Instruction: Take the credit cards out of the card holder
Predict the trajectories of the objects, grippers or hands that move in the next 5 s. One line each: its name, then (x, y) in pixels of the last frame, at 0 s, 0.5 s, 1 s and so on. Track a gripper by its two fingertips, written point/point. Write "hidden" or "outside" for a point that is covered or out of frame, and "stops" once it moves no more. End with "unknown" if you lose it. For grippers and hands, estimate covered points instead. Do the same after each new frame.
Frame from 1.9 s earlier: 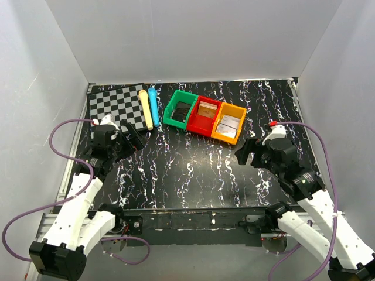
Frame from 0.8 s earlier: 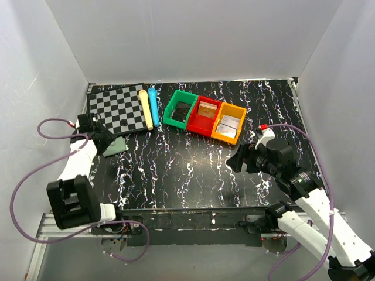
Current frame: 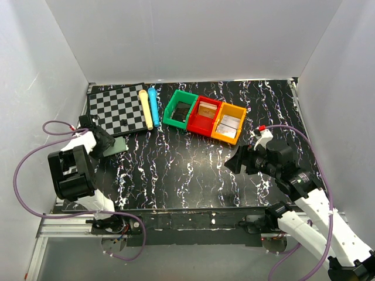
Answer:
green card holder: (115, 147) (121, 145) (133, 151) (152, 156) (156, 157) (156, 157) (156, 157) (157, 158) (159, 159) (166, 160) (170, 161)
robot's left gripper: (101, 156)/(112, 145) (109, 153)/(119, 145) (120, 157)/(131, 151) (141, 160)/(153, 159) (140, 155)/(151, 150) (148, 166)/(149, 165) (145, 171)/(146, 170) (148, 172)/(151, 170) (150, 169)/(154, 165) (157, 165)/(161, 162) (153, 162)/(163, 156)
robot's right gripper: (225, 163)/(240, 162) (225, 163)/(240, 162) (226, 163)/(241, 161) (227, 166)/(242, 164) (219, 167)/(232, 165) (188, 147)/(188, 147) (167, 142)/(170, 141) (162, 148)/(168, 147) (166, 158)/(171, 158) (177, 174)/(184, 173) (181, 162)/(192, 163)

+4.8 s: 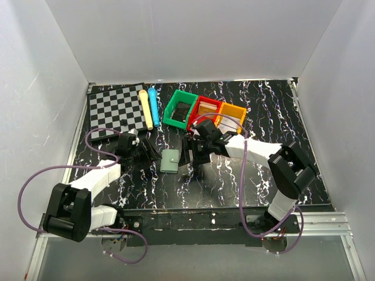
green card holder: (170, 161) (171, 161) (171, 161) (172, 161) (173, 161) (174, 161) (179, 163) (184, 164) (187, 163) (187, 158) (187, 152)
robot's left gripper: (151, 164)/(161, 157) (158, 163)/(165, 159) (158, 165)/(163, 162) (164, 166)/(168, 164) (164, 166)/(168, 163) (164, 166)/(168, 163) (164, 166)/(169, 163) (165, 168)/(171, 164) (170, 163)/(175, 159) (173, 162)/(178, 155) (175, 159)/(179, 154)
robot's right gripper: (180, 164)/(192, 164) (179, 162)/(189, 163) (175, 158)/(184, 160) (177, 158)/(184, 160) (178, 161)/(183, 162) (180, 165)/(182, 165) (183, 167)/(183, 167) (187, 168)/(187, 168) (191, 166)/(191, 166) (194, 159)/(194, 159) (191, 156)/(191, 156)

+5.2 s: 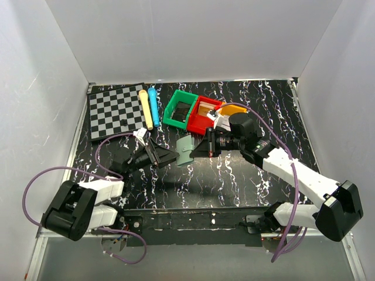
robot's left gripper: (177, 158)/(179, 153) (181, 154)/(180, 150) (183, 154)/(182, 151) (181, 151)/(180, 149) (180, 149)/(179, 149) (179, 150)/(179, 150) (176, 139)/(177, 140) (178, 145)/(178, 146) stops
robot's right gripper: (190, 154)/(190, 154) (190, 157)/(190, 157) (190, 158)/(190, 158) (190, 159)/(190, 159) (190, 159)/(190, 159) (190, 160)/(190, 160) (195, 156)/(205, 152) (187, 158)/(196, 154) (182, 157)/(185, 156) stops

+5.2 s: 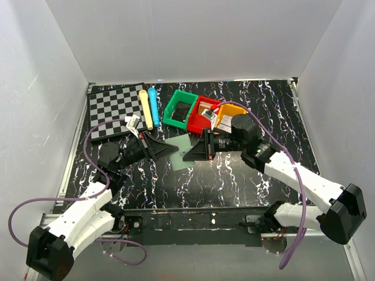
robot's left gripper: (178, 146)/(178, 146) (173, 138)/(174, 138) (180, 143)/(183, 142) stops
robot's right gripper: (184, 157)/(184, 157) (192, 149)/(199, 145) (193, 149)/(204, 143) (190, 150)/(200, 144) (187, 150)/(196, 145) (186, 147)/(192, 144) (188, 147)/(188, 147) (188, 147)/(188, 147) (191, 147)/(191, 147) (192, 147)/(192, 147) (197, 147)/(198, 147)

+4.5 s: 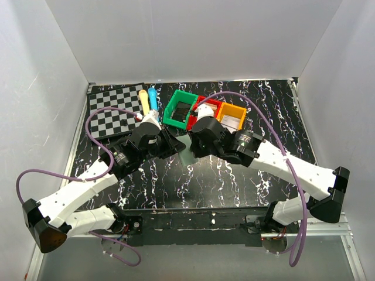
green card holder: (185, 150) (185, 152) (185, 154) (186, 158) (187, 161) (191, 162) stops
robot's left gripper: (181, 145)/(184, 144) (180, 146)/(182, 144) (181, 150)/(183, 150) (182, 151)/(184, 152) (186, 155)/(187, 156) (190, 155)/(191, 157) stops
robot's right gripper: (192, 147)/(192, 147) (196, 147)/(198, 147) (194, 153)/(200, 150) (194, 160)/(198, 158) (198, 157)/(204, 155) (201, 157)/(209, 153) (202, 158)/(208, 154) (203, 160)/(207, 156) (199, 161)/(202, 157) (197, 160)/(198, 159) (197, 159)/(197, 159)

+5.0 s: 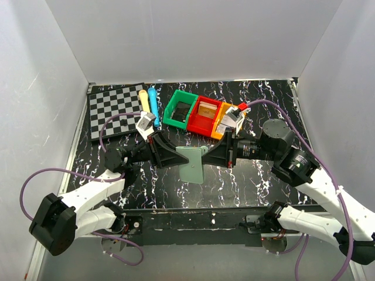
robot's left gripper: (191, 157)/(189, 159) (195, 149)/(187, 160) (195, 152)/(190, 160) (191, 155)/(189, 162) (188, 158)/(188, 164) (187, 158)/(187, 166) (186, 159)/(187, 165) (186, 160)/(186, 161) (185, 161)/(185, 162) stops

